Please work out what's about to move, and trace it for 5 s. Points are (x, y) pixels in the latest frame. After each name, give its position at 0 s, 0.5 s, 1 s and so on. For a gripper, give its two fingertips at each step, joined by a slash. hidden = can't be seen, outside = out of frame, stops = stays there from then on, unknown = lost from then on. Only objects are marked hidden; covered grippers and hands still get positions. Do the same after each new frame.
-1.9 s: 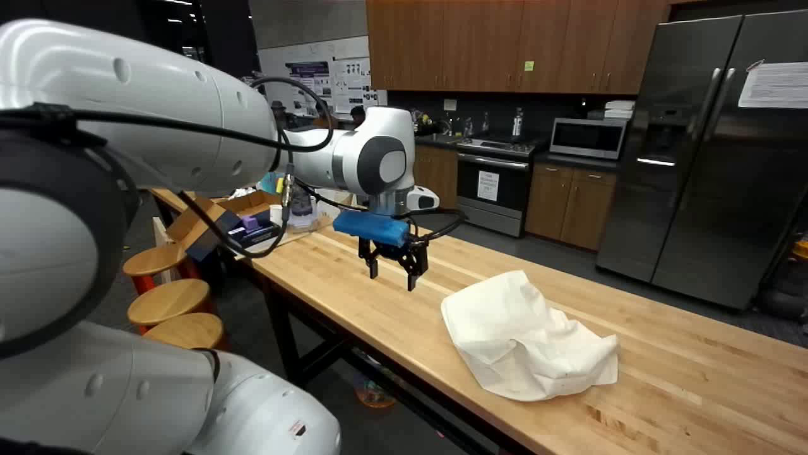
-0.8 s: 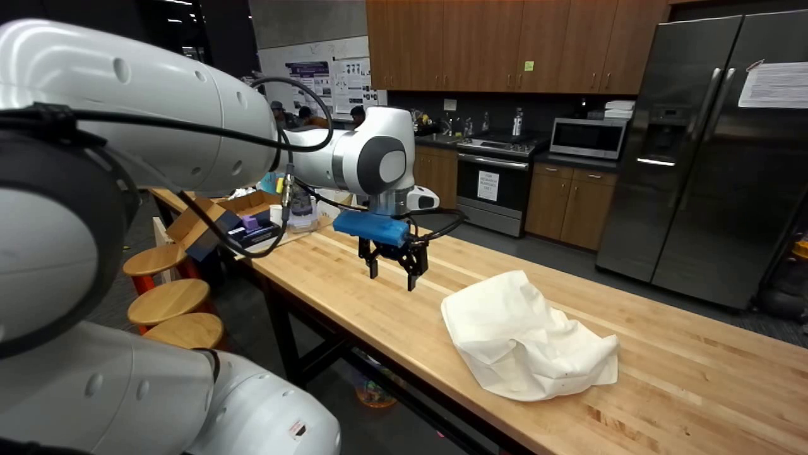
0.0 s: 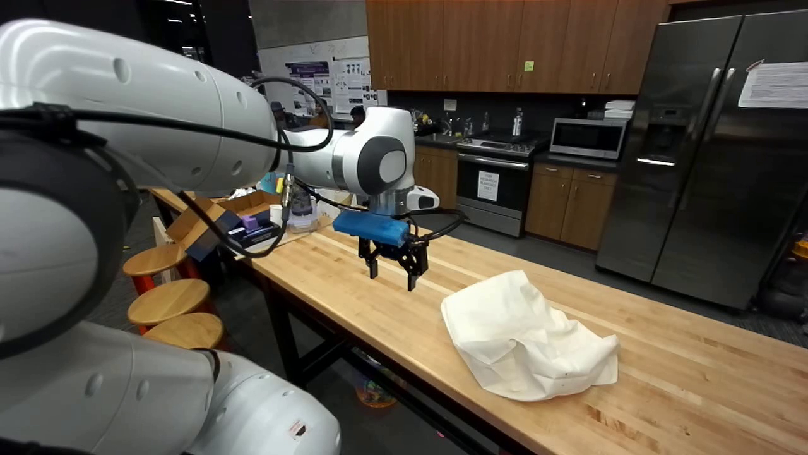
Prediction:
gripper: (411, 291)/(377, 280) (411, 291)/(377, 280) (411, 286)/(376, 277) (430, 226)/(395, 230) (470, 215)/(435, 216) (495, 225)/(463, 223) (495, 243)/(465, 238) (495, 257)/(467, 250) (492, 275)/(466, 266) (483, 284)/(458, 274) (478, 276)/(452, 266)

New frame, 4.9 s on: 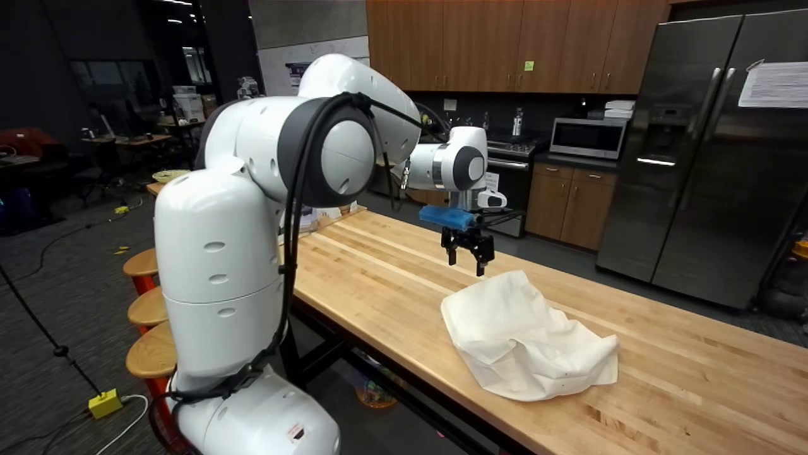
cream-white cloth: (523, 340) (523, 340) (523, 340) (523, 340) (523, 340) (523, 340) (523, 340) (523, 341) (517, 339) (510, 336) (501, 333)
gripper: (480, 277)/(454, 267) (477, 279)/(449, 272) (471, 264)/(441, 264) (469, 261)/(441, 256) (489, 255)/(465, 243) (509, 269)/(488, 254) (520, 287)/(502, 270) (518, 302)/(505, 285) (512, 315)/(502, 301) (491, 312)/(488, 307) (471, 290)/(471, 289)

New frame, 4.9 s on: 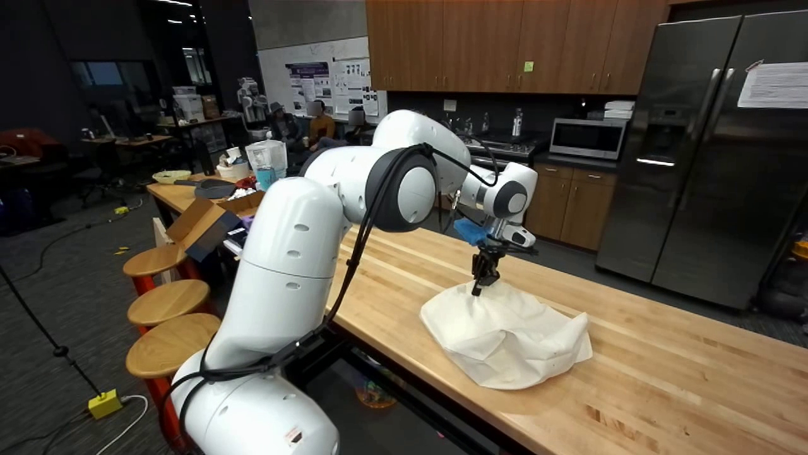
cream-white cloth: (504, 334) (494, 332) (485, 330) (503, 332) (516, 326) (498, 299) (483, 287) (491, 299) (510, 314) (517, 319) (504, 307)
gripper: (475, 296)/(474, 295) (456, 283)/(455, 282) (450, 297)/(449, 297) (476, 297)/(475, 297) (489, 285)/(489, 284) (470, 261)/(469, 261) (453, 256)/(452, 256) (461, 276)/(459, 276) (474, 297)/(473, 297) (489, 306)/(487, 306) (493, 292)/(492, 292)

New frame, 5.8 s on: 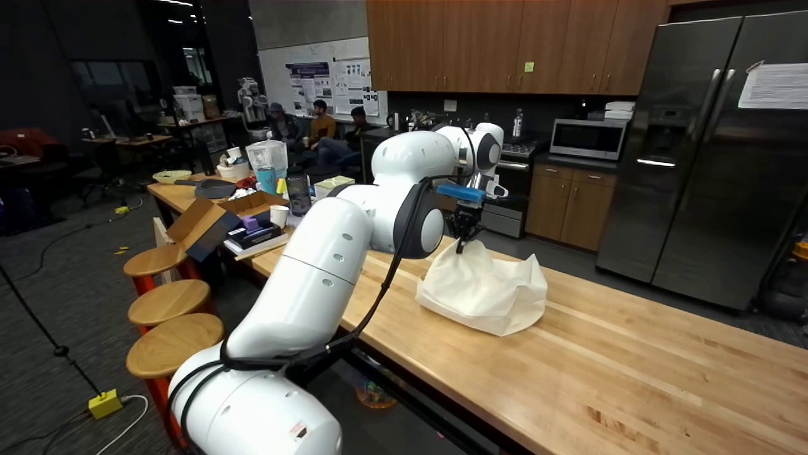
cream-white cloth: (484, 289) (486, 297) (489, 305) (495, 308) (502, 310) (521, 304) (532, 301) (532, 304) (526, 309) (510, 311) (482, 304)
gripper: (458, 253)/(457, 253) (458, 272)/(457, 272) (462, 290)/(461, 289) (472, 296)/(470, 295) (482, 294)/(481, 293) (499, 283)/(498, 283) (509, 280)/(508, 280) (509, 296)/(508, 295) (500, 312)/(499, 311) (483, 313)/(482, 312) (461, 306)/(460, 305)

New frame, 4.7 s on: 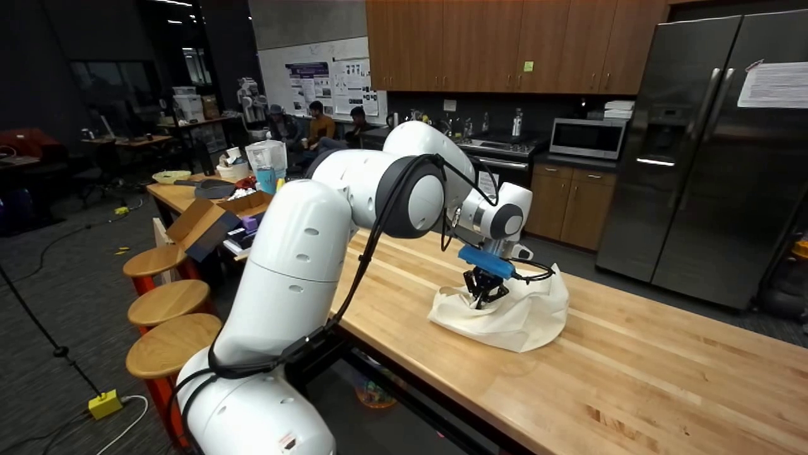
cream-white cloth: (504, 311) (472, 300) (433, 291) (394, 281) (371, 274) (413, 276) (474, 288) (512, 298) (514, 299) (470, 291) (413, 281)
gripper: (477, 312)/(476, 311) (448, 301)/(446, 300) (395, 287)/(394, 287) (352, 282)/(351, 281) (349, 278)/(349, 278) (391, 277)/(390, 276) (458, 276)/(457, 275) (499, 280)/(498, 279) (489, 287)/(488, 286) (445, 283)/(445, 282) (385, 282)/(384, 281)

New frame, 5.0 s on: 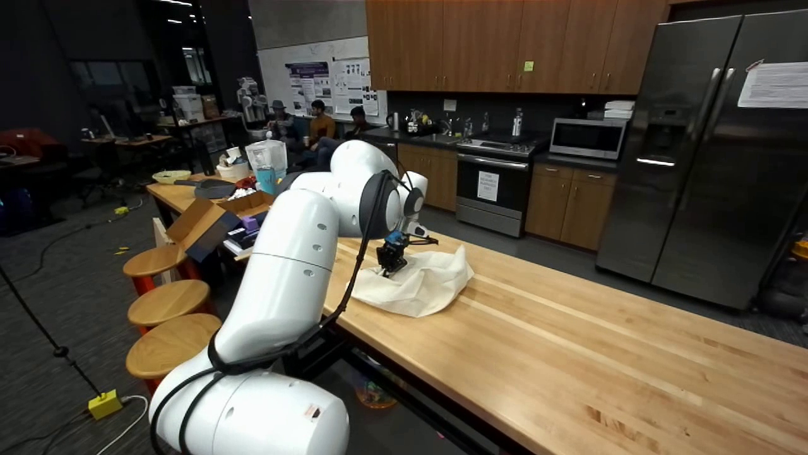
cream-white cloth: (413, 281) (363, 278) (353, 277) (398, 280) (442, 284) (459, 286) (457, 286) (456, 286) (460, 286) stops
gripper: (385, 282)/(384, 281) (336, 282)/(335, 282) (329, 282)/(328, 282) (363, 279)/(362, 279) (416, 282)/(415, 282) (450, 282)/(449, 282) (441, 270)/(440, 269) (421, 272)/(420, 271) (429, 274)/(428, 273) stops

